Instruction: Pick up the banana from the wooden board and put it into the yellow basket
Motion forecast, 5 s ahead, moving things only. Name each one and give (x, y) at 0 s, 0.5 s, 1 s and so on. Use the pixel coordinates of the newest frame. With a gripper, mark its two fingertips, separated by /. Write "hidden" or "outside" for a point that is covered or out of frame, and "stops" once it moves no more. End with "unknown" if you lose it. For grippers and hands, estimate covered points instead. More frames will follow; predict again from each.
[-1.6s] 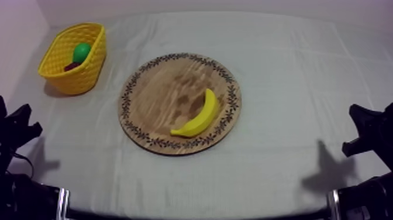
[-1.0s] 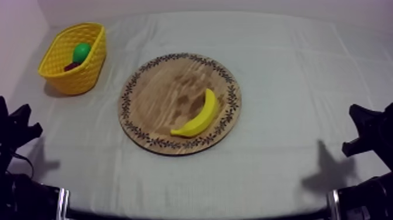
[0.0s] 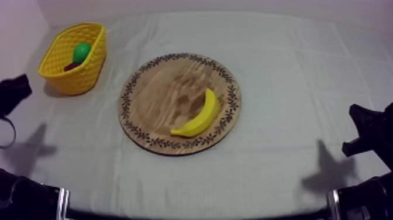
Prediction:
robot's left gripper: (24, 83)/(24, 83) (43, 8)/(43, 8) outside (131, 10)/(131, 10) (154, 52)/(154, 52) (162, 68)/(163, 69) (150, 65)/(172, 94) (158, 69)/(185, 97) (176, 85)/(204, 112) (185, 94)/(210, 121) (187, 96)/(212, 122)

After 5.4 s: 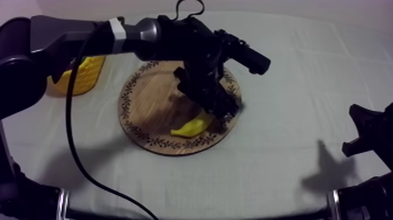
yellow banana: (200, 117) (195, 115) (189, 110) (181, 103) (154, 89) (103, 79) (70, 58) (56, 44) (56, 18) (59, 31) (62, 44)
robot's left gripper: (189, 93)/(213, 115) (185, 95)/(206, 115) (187, 98)/(200, 111) (182, 97)/(192, 108) (156, 82)/(166, 93) (97, 73)/(108, 82) (68, 52)/(80, 58) (53, 38)/(65, 40) (53, 14)/(65, 14) (59, 24)/(70, 25) (63, 40)/(74, 41)

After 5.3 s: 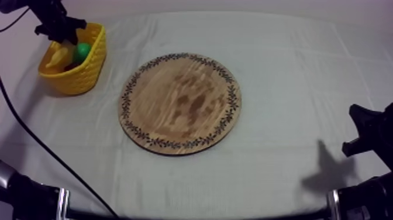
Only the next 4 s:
yellow banana: (64, 52) (65, 54) (67, 58) stops
robot's left gripper: (62, 44)/(73, 44) (57, 39)/(72, 39) (53, 39)/(79, 40) (49, 24)/(64, 25) (41, 22)/(44, 22) (22, 36)/(22, 36) (15, 65)/(15, 65) (23, 99)/(23, 99) (33, 117)/(33, 117)

